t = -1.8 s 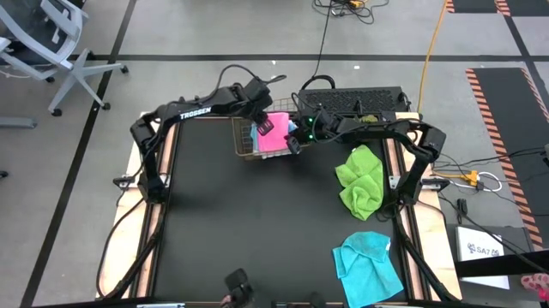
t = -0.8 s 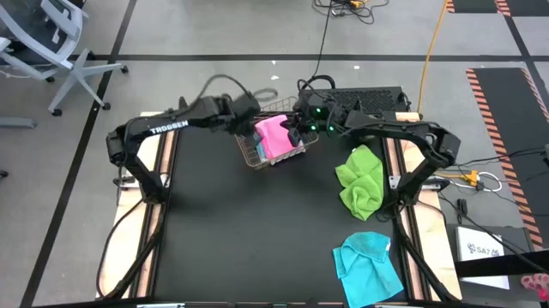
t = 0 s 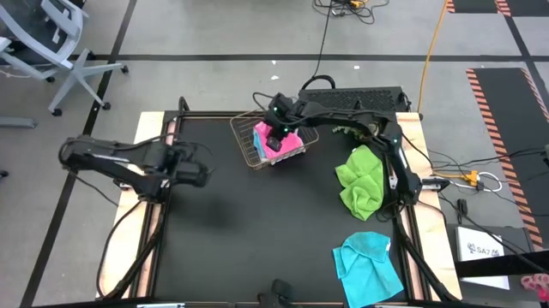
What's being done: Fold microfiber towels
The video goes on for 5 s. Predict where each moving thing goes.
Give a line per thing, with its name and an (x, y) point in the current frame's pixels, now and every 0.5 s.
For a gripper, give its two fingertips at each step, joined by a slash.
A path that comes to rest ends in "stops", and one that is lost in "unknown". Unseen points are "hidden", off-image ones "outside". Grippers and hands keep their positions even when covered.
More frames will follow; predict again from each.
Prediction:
left gripper: (207, 177)/(211, 172) (196, 187)/(202, 183) (196, 187)/(202, 183) (196, 187)/(202, 183) (196, 187)/(202, 183) (218, 168)/(225, 163) (251, 148)/(257, 144) (260, 142)/(265, 139) (262, 139)/(267, 137) (267, 135)/(271, 133) (266, 134)/(274, 131)
right gripper: (269, 142)/(267, 138) (269, 134)/(266, 130) (269, 127)/(266, 123) (262, 133)/(259, 129) (262, 135)/(259, 131) (278, 131)/(272, 125) (319, 138)/(314, 127) (330, 144)/(326, 133) (333, 150)/(328, 138) (335, 154)/(330, 143) (337, 162)/(332, 151)

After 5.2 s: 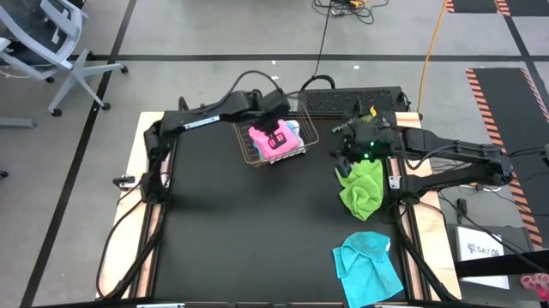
green towel: (361, 182) (361, 182) (361, 182) (361, 182) (361, 182) (361, 182) (361, 182) (337, 181) (322, 180) (320, 185) (317, 195)
left gripper: (264, 135)/(274, 132) (256, 178)/(264, 173) (256, 192)/(267, 188) (275, 189)/(285, 184) (299, 196)/(308, 189) (295, 194)/(305, 187) (251, 182)/(260, 174) (222, 180)/(232, 172) stops
right gripper: (339, 167)/(334, 156) (357, 180)/(352, 169) (353, 187)/(349, 175) (342, 177)/(338, 167) (347, 168)/(342, 158) (351, 176)/(346, 167) (346, 184)/(343, 179) (322, 185)/(320, 181) (309, 187)/(306, 183) (313, 202)/(311, 199) (309, 218)/(307, 215)

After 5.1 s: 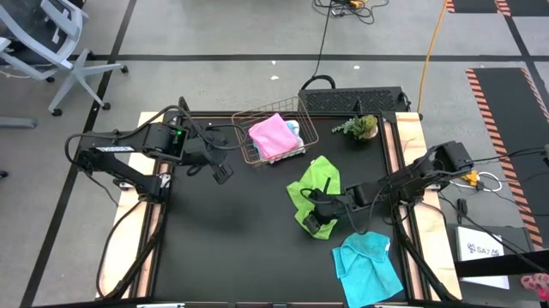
green towel: (316, 197) (310, 199) (303, 202) (298, 204) stops
left gripper: (219, 181)/(229, 173) (222, 181)/(232, 173) (225, 181)/(235, 173) (231, 185)/(240, 177) (243, 205)/(251, 195) (263, 216)/(270, 204) (266, 211)/(272, 200) (271, 204)/(277, 196) (271, 204)/(275, 199) (271, 205)/(274, 201) (270, 205)/(272, 202)
right gripper: (308, 222)/(305, 218) (309, 218)/(305, 213) (309, 214)/(305, 207) (310, 211)/(306, 203) (311, 212)/(307, 203) (311, 213)/(307, 204) (311, 213)/(307, 204) (311, 213)/(307, 204) (310, 201)/(306, 191) (309, 189)/(305, 179) (308, 178)/(304, 168)

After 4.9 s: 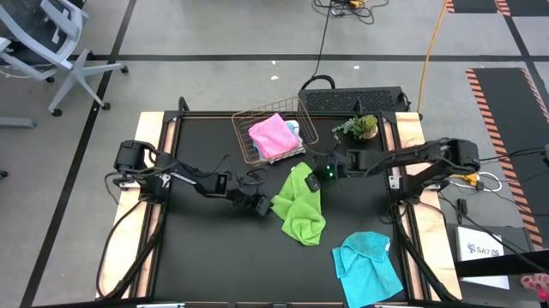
green towel: (299, 204) (299, 204) (299, 204) (299, 206) (298, 214) (296, 222) (297, 221) (297, 221) (297, 220) (298, 220) (277, 167)
left gripper: (271, 205)/(273, 203) (268, 203)/(271, 200) (268, 202)/(270, 199) (267, 204)/(270, 201) (266, 206)/(269, 202) (266, 207)/(269, 203) (266, 209)/(269, 204) (266, 209)/(269, 204) (266, 209)/(269, 204) (269, 203)/(271, 200) (256, 159)/(256, 157)
right gripper: (309, 180)/(305, 169) (305, 173)/(302, 164) (302, 173)/(299, 166) (306, 175)/(304, 171) (313, 205)/(311, 201) (316, 208)/(314, 203) (324, 197)/(322, 191) (318, 195)/(315, 190) (315, 193)/(313, 190) (319, 194)/(317, 191) (317, 163)/(316, 161)

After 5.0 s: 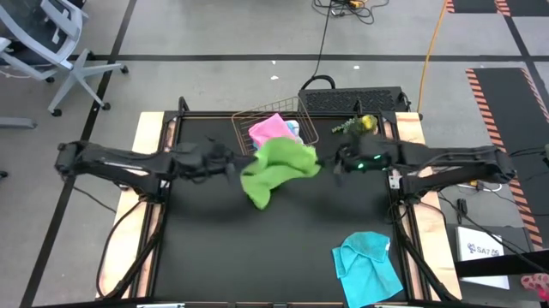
green towel: (277, 167) (280, 171) (274, 176) (276, 186) (278, 210) (281, 223) (283, 221) (285, 218) (284, 212) (282, 206) (282, 205)
left gripper: (256, 159)/(256, 157) (245, 161)/(246, 158) (232, 151)/(233, 148) (227, 169)/(228, 166) (227, 191)/(228, 189) (239, 202)/(240, 200) (246, 193)/(247, 191) (251, 182)/(252, 179) (248, 165)/(249, 163) (248, 157)/(249, 154) (246, 160)/(247, 156)
right gripper: (317, 163)/(316, 161) (317, 164)/(316, 162) (318, 157)/(317, 154) (321, 179)/(320, 177) (320, 200)/(319, 197) (315, 207)/(314, 204) (320, 198)/(319, 195) (323, 190)/(322, 187) (319, 184)/(318, 182) (318, 181)/(317, 179) (323, 176)/(322, 171)

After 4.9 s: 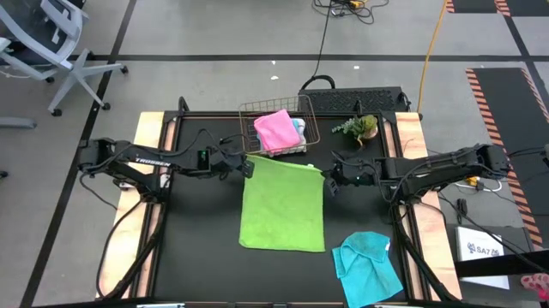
green towel: (282, 204) (280, 205) (280, 205) (280, 205) (282, 207) (283, 211) (285, 217) (282, 227) stops
left gripper: (247, 158)/(248, 156) (244, 169)/(245, 157) (243, 168)/(245, 156) (243, 190)/(247, 179) (244, 218)/(248, 208) (244, 238)/(248, 232) (242, 257)/(246, 254) (236, 270)/(240, 266) (239, 262)/(247, 254) (240, 252)/(250, 244) (240, 248)/(251, 240)
right gripper: (322, 175)/(321, 172) (327, 181)/(325, 169) (326, 181)/(324, 170) (326, 195)/(323, 184) (327, 218)/(323, 208) (329, 239)/(325, 233) (330, 259)/(326, 255) (325, 256)/(318, 248) (322, 238)/(314, 227) (317, 216)/(310, 205) (315, 211)/(307, 200)

